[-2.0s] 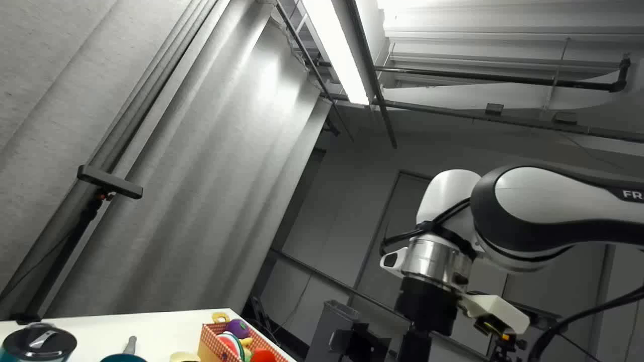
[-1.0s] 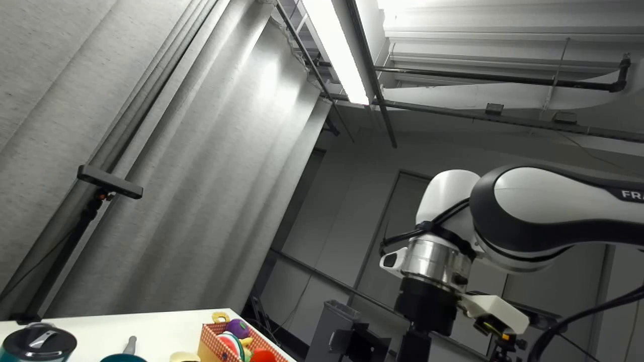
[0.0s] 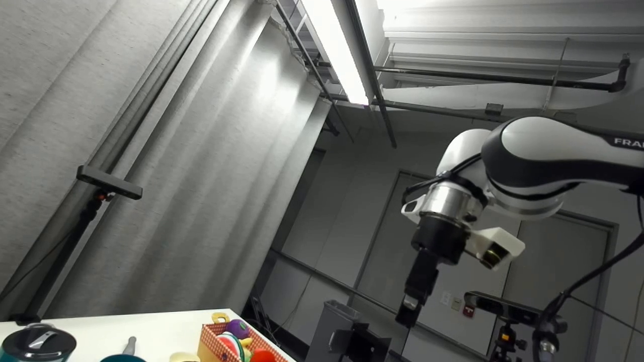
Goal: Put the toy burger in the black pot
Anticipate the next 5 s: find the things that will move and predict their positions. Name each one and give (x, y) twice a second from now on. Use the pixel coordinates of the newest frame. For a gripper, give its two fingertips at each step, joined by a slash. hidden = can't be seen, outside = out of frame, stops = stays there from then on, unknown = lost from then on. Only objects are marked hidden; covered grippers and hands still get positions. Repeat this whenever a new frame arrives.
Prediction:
gripper: (407, 323)/(402, 323) (393, 291)/(384, 286) (393, 290)/(384, 285) (383, 301)/(370, 299) (372, 329)/(353, 330) (369, 349)/(345, 351) (362, 358)/(336, 358) outside outside outside outside

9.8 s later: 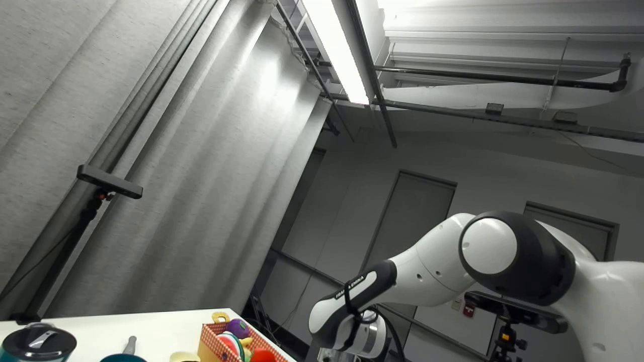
toy burger: hidden hidden hidden hidden hidden hidden (232, 355) (230, 356) (226, 357) (222, 358) (216, 358)
gripper: outside outside outside outside outside outside outside (236, 351)/(211, 359) (236, 358)/outside (234, 359)/outside (226, 360)/outside

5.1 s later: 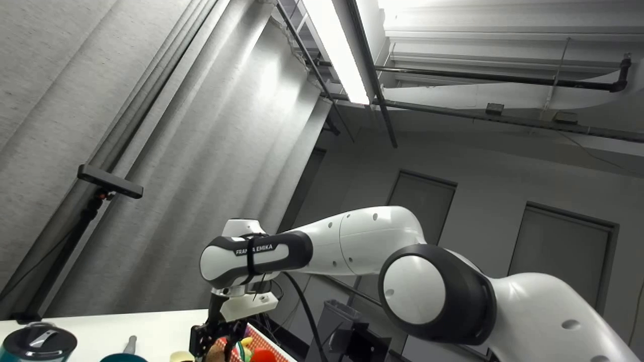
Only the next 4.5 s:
gripper: (226, 360)/outside (223, 359)/outside (221, 359)/outside (223, 358)/outside (224, 353)/outside (214, 352)/outside (211, 348)/outside (218, 352)/outside outside outside

